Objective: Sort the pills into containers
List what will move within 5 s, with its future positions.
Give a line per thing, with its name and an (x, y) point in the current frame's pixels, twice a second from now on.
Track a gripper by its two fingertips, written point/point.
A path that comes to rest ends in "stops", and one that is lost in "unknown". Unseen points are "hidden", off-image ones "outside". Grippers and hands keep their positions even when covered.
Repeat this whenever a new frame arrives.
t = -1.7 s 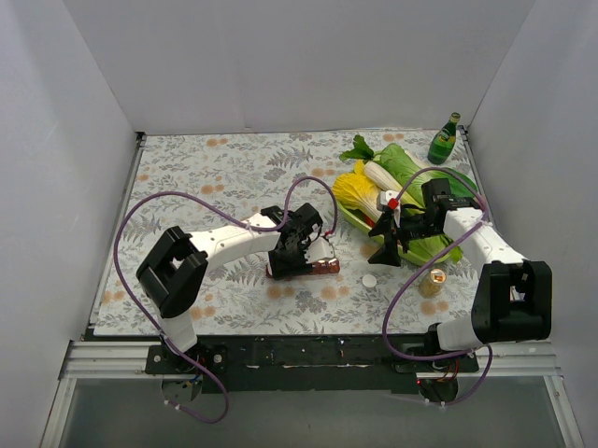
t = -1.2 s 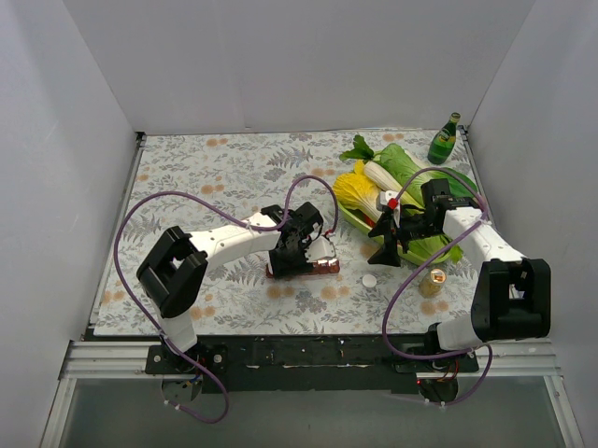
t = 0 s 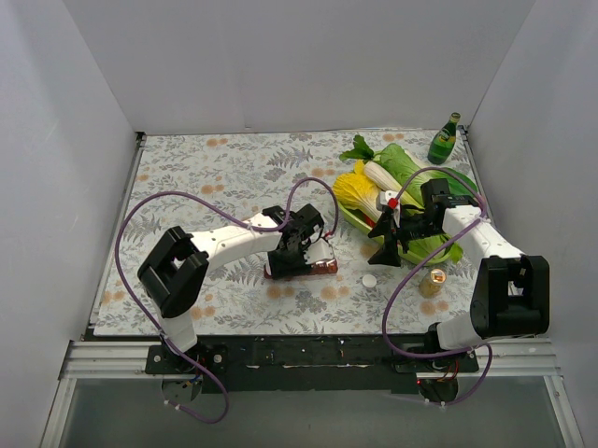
white pill bottle: (290, 263) (290, 263) (290, 263) (287, 265) (275, 261) (249, 253) (272, 256) (281, 268) (282, 272) (282, 270) (282, 267)
robot's left gripper: (274, 262)/(277, 278) (275, 261)/(278, 278) (275, 261)/(278, 277) (274, 260)/(278, 277) (277, 244)/(287, 261) (258, 231)/(267, 256) (281, 244)/(291, 263) (277, 270)/(283, 286) (278, 274)/(284, 288) (275, 276)/(282, 289) (276, 270)/(283, 283)

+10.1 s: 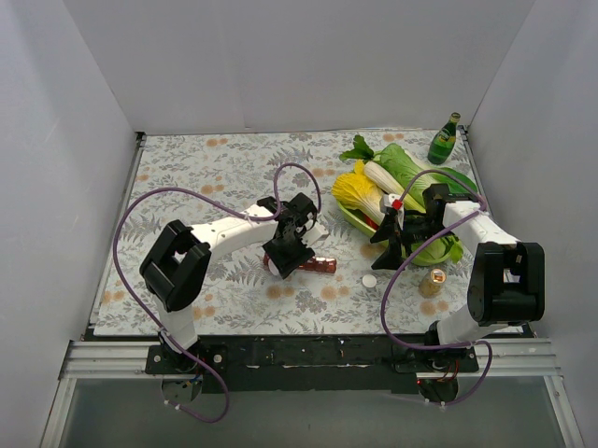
white pill bottle: (282, 262) (283, 261) (283, 261) (283, 261) (284, 261) (285, 259) (281, 264) (281, 273) (282, 277) (279, 280) (288, 283)
robot's left gripper: (275, 264)/(285, 277) (276, 264)/(285, 277) (275, 263)/(284, 277) (274, 263)/(283, 276) (275, 262)/(285, 276) (274, 261)/(285, 275) (282, 257)/(292, 272) (288, 265)/(294, 285) (289, 270)/(294, 289) (288, 274)/(293, 294) (296, 284)/(298, 303)
robot's right gripper: (371, 266)/(370, 241) (372, 265)/(371, 241) (372, 265)/(371, 240) (372, 265)/(372, 240) (372, 265)/(372, 241) (372, 266)/(371, 241) (374, 265)/(372, 237) (362, 273)/(354, 241) (373, 293)/(363, 266) (372, 291)/(366, 275) (360, 283)/(356, 270)

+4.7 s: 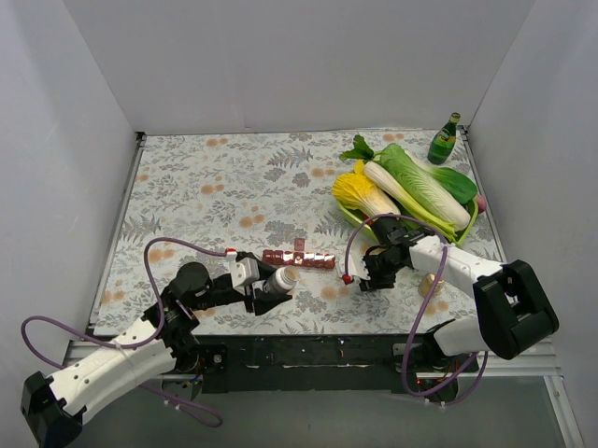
white pill bottle: (279, 282) (293, 283) (307, 285) (307, 285) (306, 285) (304, 285) (298, 281) (297, 274) (302, 286) (305, 295) (300, 288)
white bottle cap: hidden hidden (320, 271) (317, 275) (317, 275) (314, 275) (308, 270) (306, 261) (311, 276) (314, 286) (309, 278)
robot's left gripper: (288, 276)/(293, 295) (302, 290)/(304, 308) (313, 288)/(314, 305) (312, 288)/(314, 304) (311, 287)/(314, 303) (311, 285)/(315, 300) (302, 277)/(309, 291) (304, 266)/(312, 281) (311, 291)/(312, 309) (312, 297)/(312, 314) (307, 291)/(310, 307)
robot's right gripper: (370, 289)/(366, 277) (340, 262)/(335, 248) (324, 277)/(316, 262) (321, 282)/(313, 268) (321, 281)/(313, 267) (319, 282)/(311, 268) (308, 274)/(309, 264) (309, 263)/(311, 248) (333, 297)/(312, 266) (321, 297)/(309, 280) (312, 291)/(305, 277)

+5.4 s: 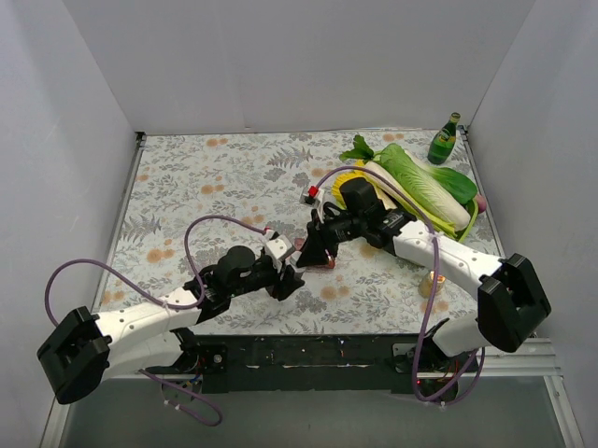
white pill bottle: (291, 273) (292, 277) (295, 282) (296, 282) (295, 264) (300, 266) (304, 293) (303, 282) (299, 258) (298, 254) (298, 259)
white bottle cap: (299, 259) (298, 266) (301, 272) (302, 272) (302, 251) (306, 254) (312, 283) (312, 272) (305, 244) (305, 239) (305, 247)
robot's left gripper: (294, 266)/(304, 279) (301, 265)/(308, 283) (310, 294)/(311, 311) (312, 295)/(311, 312) (295, 254)/(307, 267) (310, 265)/(316, 282) (317, 294)/(315, 311) (313, 289)/(314, 306) (301, 247)/(312, 259) (299, 242)/(312, 253) (293, 240)/(315, 263)
robot's right gripper: (295, 265)/(298, 256) (314, 265)/(308, 243) (319, 301)/(295, 272) (312, 294)/(301, 281) (299, 256)/(300, 245) (321, 265)/(312, 233) (324, 304)/(302, 278) (312, 291)/(303, 277) (299, 246)/(301, 235) (297, 238)/(300, 229) (302, 250)/(304, 241)

